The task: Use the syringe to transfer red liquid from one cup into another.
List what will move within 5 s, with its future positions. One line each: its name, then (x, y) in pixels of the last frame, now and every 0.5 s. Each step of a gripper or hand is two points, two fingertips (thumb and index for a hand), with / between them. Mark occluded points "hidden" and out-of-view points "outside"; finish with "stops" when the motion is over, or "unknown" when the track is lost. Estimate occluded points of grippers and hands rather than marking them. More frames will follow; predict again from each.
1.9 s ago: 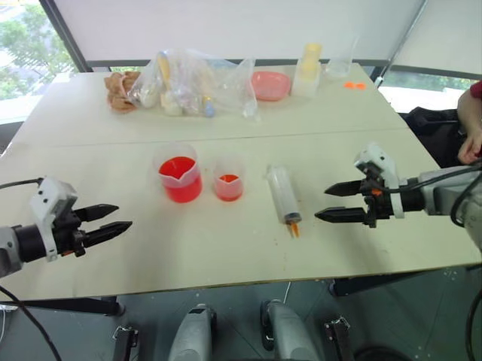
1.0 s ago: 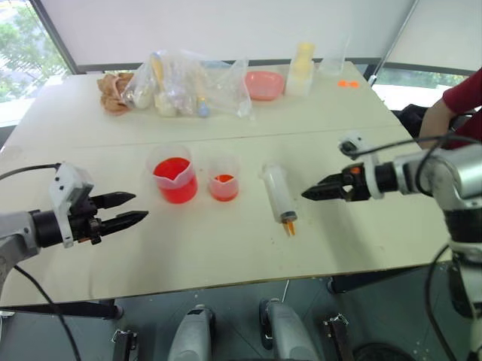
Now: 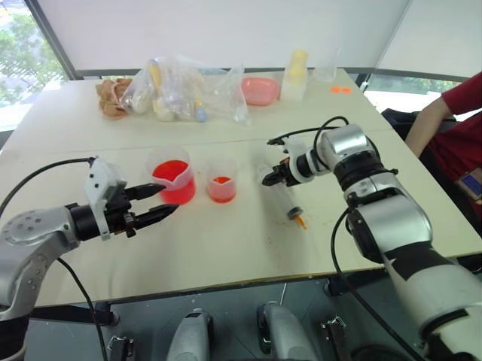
clear syringe with orange tip: (279, 192) (246, 60) (206, 89) (167, 117) (158, 128) (152, 132) (146, 133) (148, 136) (154, 145) (158, 135) (158, 130)
left gripper: (166, 187)/(180, 205) (130, 154)/(144, 168) (113, 131)/(129, 144) (97, 108)/(115, 121) (104, 99)/(123, 113) (114, 101)/(134, 116) (111, 92)/(132, 107) (106, 83)/(128, 99) (133, 96)/(141, 109) (142, 83)/(145, 95) (140, 74)/(142, 87)
right gripper: (262, 183)/(272, 172) (227, 26)/(239, 17) (185, 62)/(203, 51) (142, 98)/(168, 85) (134, 113)/(159, 98) (130, 120)/(152, 103) (122, 124)/(146, 109) (125, 127)/(149, 112) (134, 135)/(157, 122) (139, 127)/(163, 115) (140, 124)/(164, 113)

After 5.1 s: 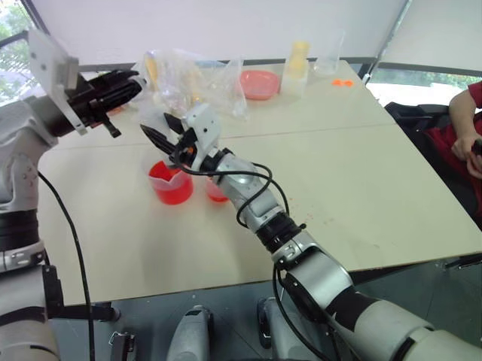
clear syringe with orange tip: (157, 129) (142, 139) (161, 58) (216, 92) (212, 110) (219, 121) (222, 125) (216, 129) (221, 117) (249, 69) (269, 136)
left gripper: (139, 72)/(142, 86) (95, 68)/(125, 99) (96, 109)/(122, 129) (148, 80)/(172, 106) (183, 34)/(209, 65) (199, 37)/(220, 66) (219, 65)/(220, 75) (214, 72)/(214, 81) (206, 79)/(210, 90) (180, 91)/(192, 111) (176, 153)/(188, 174)
right gripper: (140, 124)/(164, 113) (127, 140)/(150, 126) (140, 39)/(175, 36) (200, 77)/(230, 77) (196, 98)/(224, 95) (204, 109)/(230, 105) (208, 114)/(233, 109) (200, 114)/(226, 110) (207, 94)/(234, 91) (239, 31)/(271, 33) (252, 110)/(271, 108)
human hand on the left: (479, 142)/(475, 160) (477, 141)/(469, 157) (480, 143)/(473, 160) (477, 142)/(469, 159) (471, 146)/(465, 161) (438, 156)/(434, 166) outside outside outside outside outside
human hand on the right: (472, 153)/(467, 161) (467, 151)/(463, 159) (472, 153)/(468, 162) (467, 152)/(462, 161) (472, 157)/(464, 165) (473, 171)/(457, 175) (464, 183)/(452, 170) (466, 185)/(457, 171) stops

